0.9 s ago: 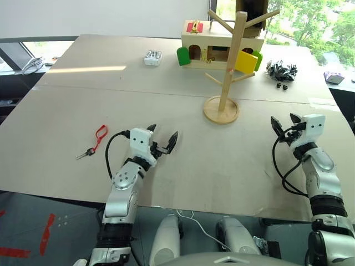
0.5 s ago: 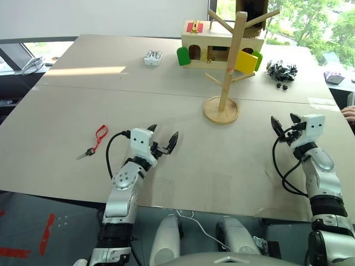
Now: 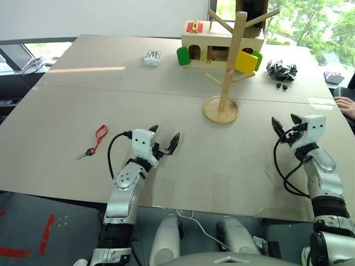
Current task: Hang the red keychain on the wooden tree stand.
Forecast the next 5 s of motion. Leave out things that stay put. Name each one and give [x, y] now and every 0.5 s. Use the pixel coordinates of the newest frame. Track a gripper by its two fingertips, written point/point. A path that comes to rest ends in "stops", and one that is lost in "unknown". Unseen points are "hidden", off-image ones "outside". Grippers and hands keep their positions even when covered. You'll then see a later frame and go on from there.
red keychain with keys: [95, 142] [95, 142] [95, 142] [95, 142] [95, 142] [95, 142] [96, 142] [101, 139] [165, 94] [211, 78] [221, 81]
left gripper: [158, 125]/[180, 132] [130, 121]/[154, 124] [88, 126]/[116, 131] [90, 130]/[116, 134] [92, 135]/[116, 137] [95, 134]/[119, 136] [93, 139]/[108, 140] [102, 136]/[105, 137] [159, 94]/[162, 96] [207, 79]/[210, 81] [217, 84]/[221, 86]
right gripper: [272, 116]/[291, 114] [248, 173]/[254, 151] [242, 166]/[246, 145] [242, 167]/[245, 144] [241, 167]/[245, 144] [243, 167]/[246, 144] [243, 167]/[247, 144] [245, 163]/[249, 141] [304, 108]/[310, 88] [308, 100]/[315, 80] [306, 105]/[313, 84]

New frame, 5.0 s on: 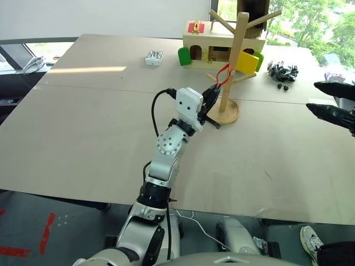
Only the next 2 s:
red keychain with keys: [221, 81] [228, 81] [229, 84] [228, 87] [230, 89]
left gripper: [217, 84]/[221, 86] [224, 82]/[227, 85] [226, 84]/[231, 88] [191, 98]/[208, 103] [167, 107]/[189, 112]
right gripper: [306, 105]/[313, 84] [307, 105]/[315, 84] [308, 105]/[318, 85] [286, 108]/[300, 95] [270, 111]/[288, 103]

